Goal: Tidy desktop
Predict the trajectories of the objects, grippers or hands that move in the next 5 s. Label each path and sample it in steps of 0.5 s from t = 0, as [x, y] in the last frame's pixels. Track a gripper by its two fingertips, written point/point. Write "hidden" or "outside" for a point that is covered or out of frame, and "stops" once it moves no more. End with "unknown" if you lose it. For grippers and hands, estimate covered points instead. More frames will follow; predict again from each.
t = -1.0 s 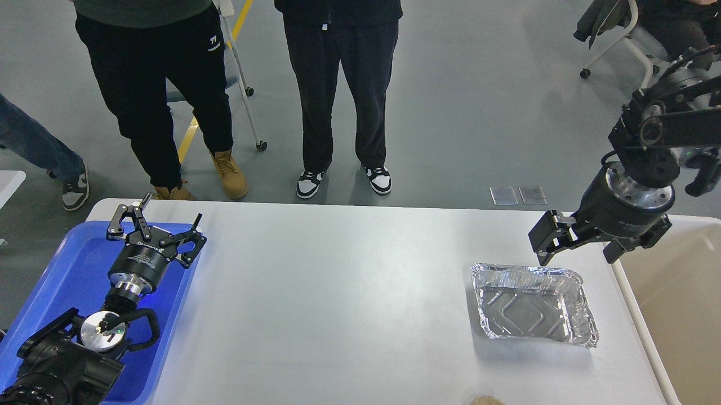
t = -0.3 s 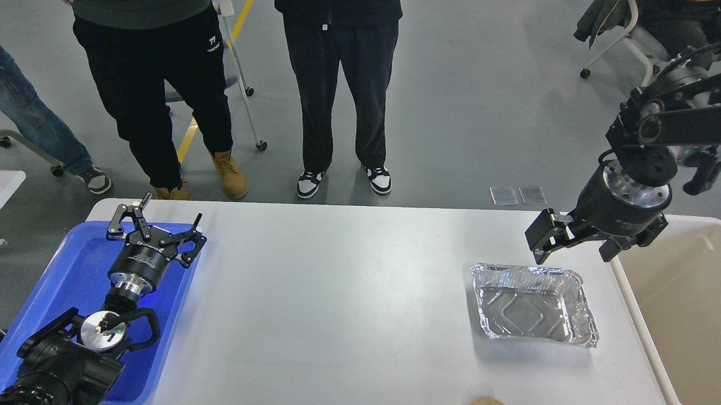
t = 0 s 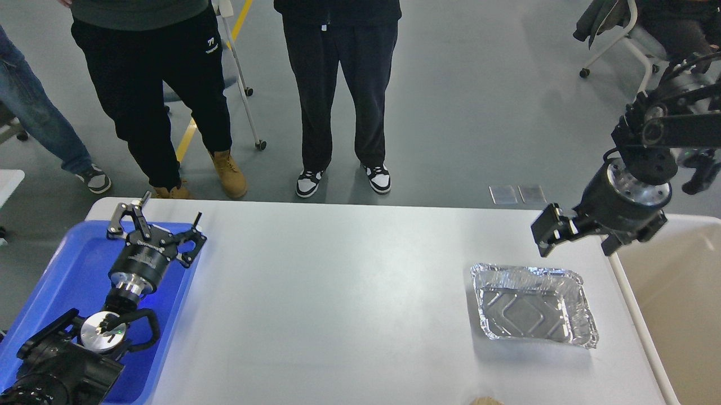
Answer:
aluminum foil tray: [533, 304] [533, 304] [533, 304] [537, 307] [541, 309] [541, 312] [540, 297] [566, 258] [626, 183] [692, 117] [717, 117]
robot's right gripper: [534, 248]/[590, 248] [553, 265]/[603, 263] [567, 294]/[615, 288] [565, 306]/[605, 301] [582, 309]/[582, 309] [575, 314]/[575, 314] [570, 307]/[570, 307] [608, 255]/[608, 255] [647, 179]/[647, 179] outside outside

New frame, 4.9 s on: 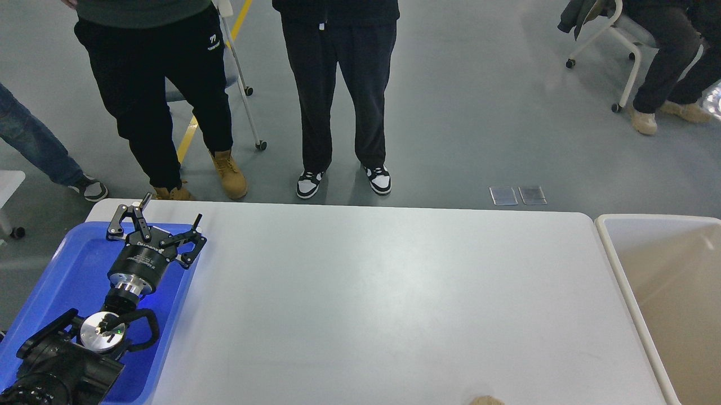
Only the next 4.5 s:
aluminum foil tray: [717, 102] [717, 197] [699, 279] hidden hidden hidden hidden hidden hidden hidden
robot's right gripper: outside outside outside outside outside [663, 136]/[680, 180] [556, 108]/[602, 125] [513, 169]/[563, 154] [485, 216]/[537, 197] [530, 257]/[585, 240]

